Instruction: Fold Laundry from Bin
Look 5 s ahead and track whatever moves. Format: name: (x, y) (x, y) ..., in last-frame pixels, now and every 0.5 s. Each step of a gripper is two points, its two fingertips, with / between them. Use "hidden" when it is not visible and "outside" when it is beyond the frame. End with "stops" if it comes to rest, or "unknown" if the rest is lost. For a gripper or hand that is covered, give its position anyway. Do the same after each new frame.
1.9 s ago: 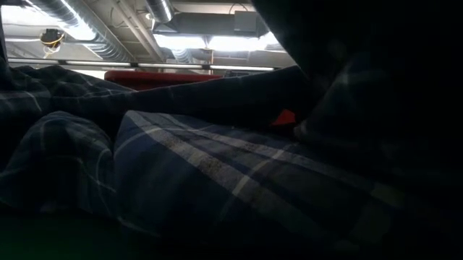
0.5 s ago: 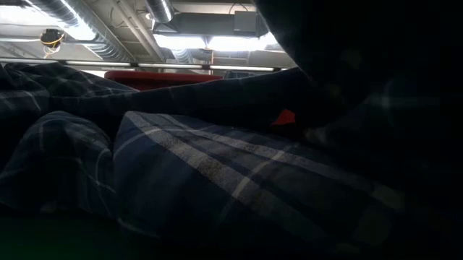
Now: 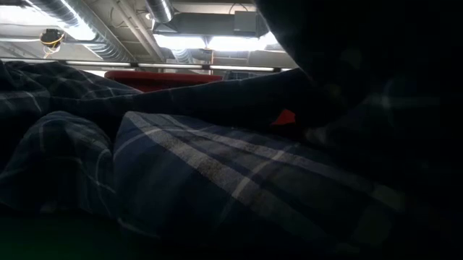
blue plaid shirt: (264, 148) (262, 150) (253, 143) (246, 139) (244, 145) (243, 151) (242, 156) stops

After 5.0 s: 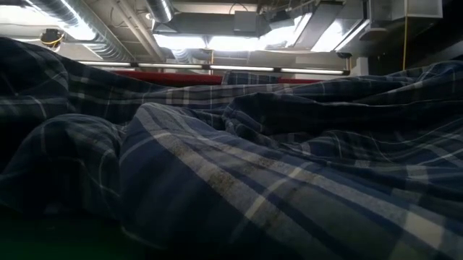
blue plaid shirt: (242, 159) (242, 160) (242, 160) (241, 158) (236, 155) (226, 146) (225, 148) (224, 150) stops

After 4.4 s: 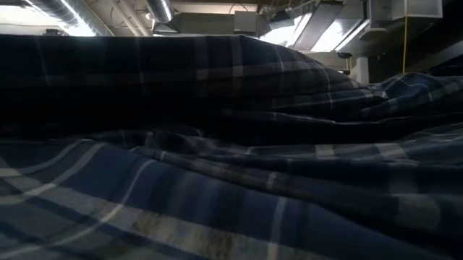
blue plaid shirt: (224, 152) (224, 152) (223, 152) (223, 152) (223, 152) (223, 153) (223, 153) (228, 159) (231, 162) stops

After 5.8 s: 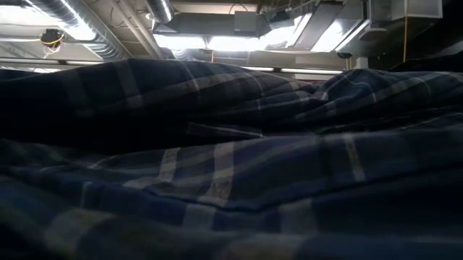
blue plaid shirt: (231, 162) (231, 162) (232, 163) (236, 169) (238, 173) (237, 169) (237, 153) (234, 165) (233, 168) stops
left gripper: outside outside (140, 17)/(150, 15) (81, 133)/(95, 130) (27, 191)/(40, 188) (1, 162)/(10, 160) (4, 134)/(14, 132) (29, 144)/(41, 142) (38, 143)/(49, 141) (17, 94)/(29, 92) (30, 64)/(40, 62)

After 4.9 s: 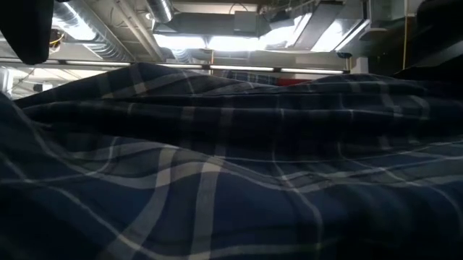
blue plaid shirt: (233, 168) (233, 168) (233, 168) (236, 173) (240, 178) (238, 178) (237, 177) (235, 174) stops
left gripper: (30, 64)/(41, 61) (26, 67)/(36, 66) (25, 30)/(32, 28) (77, 96)/(88, 93) (129, 162)/(144, 159) (107, 85)/(116, 83) outside outside outside outside outside
right gripper: outside outside outside outside (359, 134)/(373, 136) (361, 69)/(376, 72) outside outside outside outside outside

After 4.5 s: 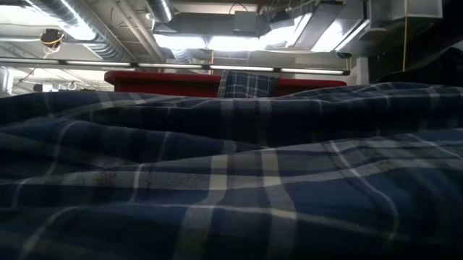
left gripper: outside outside (211, 84)/(220, 79) (206, 128)/(218, 124) (199, 154)/(212, 150) (194, 153)/(206, 149) (194, 153)/(206, 149) (194, 153)/(206, 149) (194, 153)/(206, 149) (187, 144)/(198, 141) (186, 132)/(196, 129)

